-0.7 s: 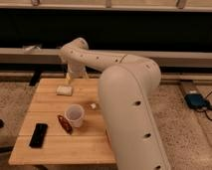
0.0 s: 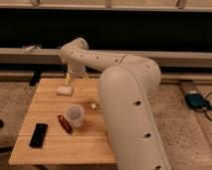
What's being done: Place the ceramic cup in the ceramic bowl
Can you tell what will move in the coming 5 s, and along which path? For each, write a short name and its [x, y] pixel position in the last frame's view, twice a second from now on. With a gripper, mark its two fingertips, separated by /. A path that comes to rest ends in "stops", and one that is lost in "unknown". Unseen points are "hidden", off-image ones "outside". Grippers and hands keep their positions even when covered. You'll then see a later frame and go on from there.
robot's right gripper: [67, 86]/[87, 79] [67, 86]/[87, 79] [67, 86]/[87, 79] [67, 86]/[87, 79] [68, 86]/[87, 79] [67, 93]/[88, 85] [73, 103]/[94, 95] [74, 111]/[95, 103] [73, 115]/[94, 106] [74, 115]/[89, 109] [82, 110]/[86, 109]

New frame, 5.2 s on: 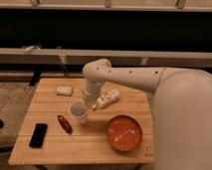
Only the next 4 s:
white cup: [79, 113] [88, 111] [102, 114] [107, 118] [113, 122] [117, 126] [118, 127] [119, 128] [120, 128]
robot's right gripper: [86, 108]/[87, 107] [96, 107]/[97, 107] [110, 112]/[112, 111] [121, 116]/[122, 116] [124, 120]/[125, 120] [120, 124]/[132, 125] [117, 123]/[138, 127] [118, 123]/[138, 126] [117, 118]/[138, 121]

